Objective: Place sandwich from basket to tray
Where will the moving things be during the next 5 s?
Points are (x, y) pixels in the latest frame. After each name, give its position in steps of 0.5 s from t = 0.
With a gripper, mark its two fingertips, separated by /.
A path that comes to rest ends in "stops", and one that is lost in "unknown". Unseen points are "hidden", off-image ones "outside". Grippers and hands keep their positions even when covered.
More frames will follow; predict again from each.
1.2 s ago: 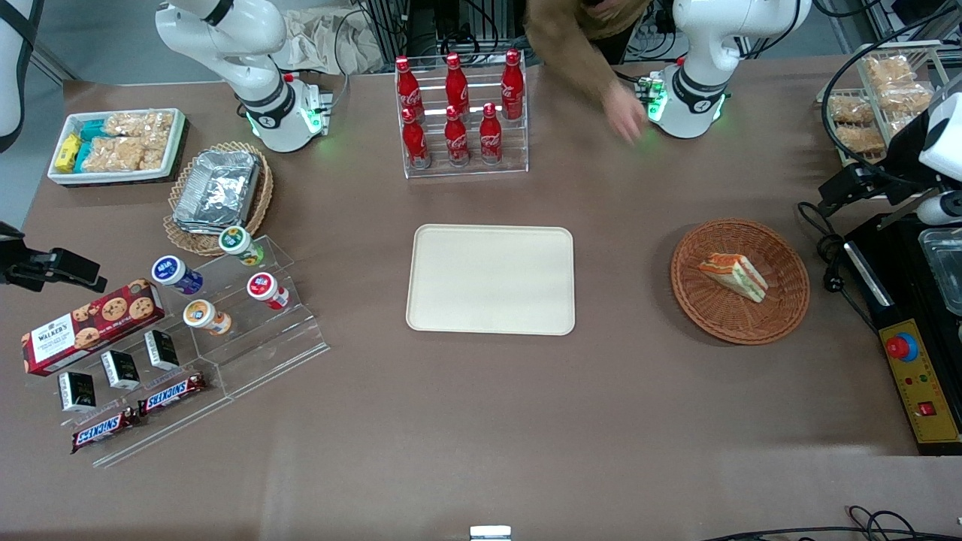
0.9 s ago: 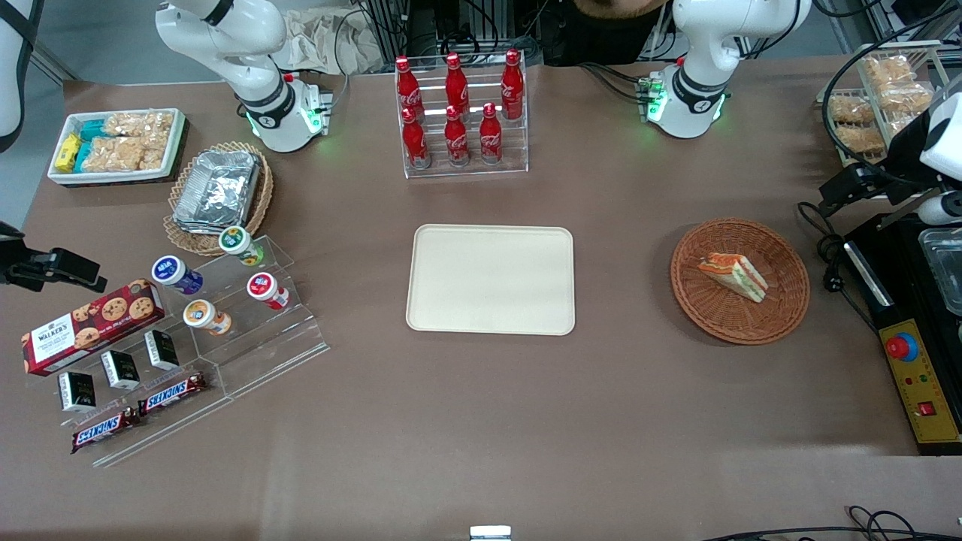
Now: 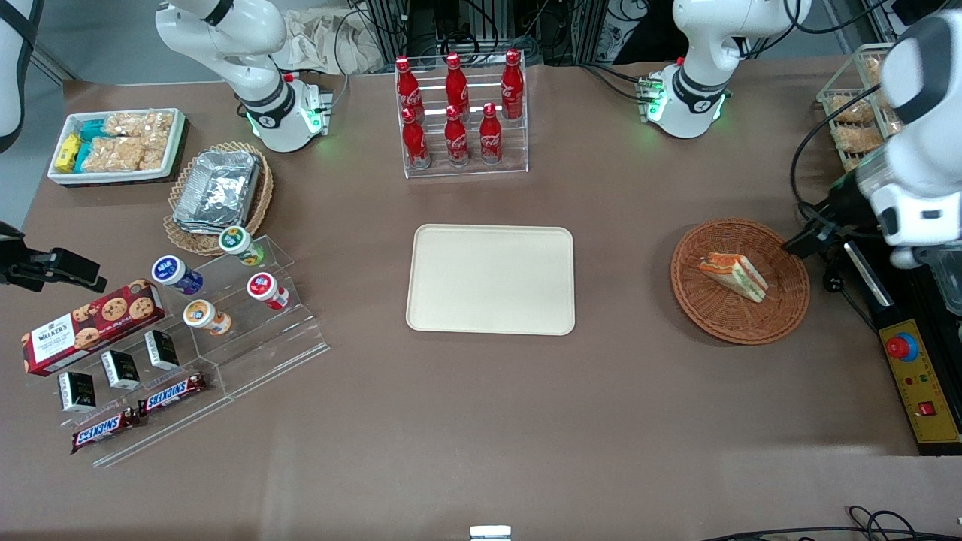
wrapped triangular sandwich: (735, 275) (735, 275) (735, 275) (735, 275) (736, 279) (778, 257) (779, 232) (642, 245) (569, 272) (552, 281) (550, 283)
gripper: (789, 249)/(819, 212) (750, 270)/(767, 235) (738, 281)/(748, 248) (728, 288)/(735, 263) (732, 286)/(736, 273) (779, 252)/(785, 245) (773, 224)/(783, 218) (622, 219)/(633, 218) (551, 250)/(560, 251) (545, 267)/(553, 268) (535, 272)/(554, 273)

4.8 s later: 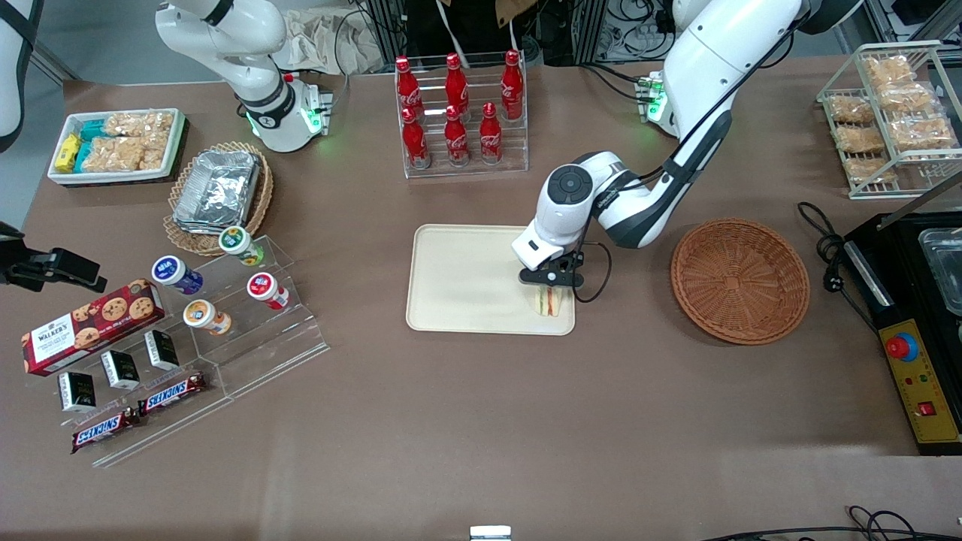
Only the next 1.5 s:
gripper: (540, 272)/(550, 272) (527, 280)/(564, 281) (590, 287)/(639, 272) (746, 224)/(807, 212)

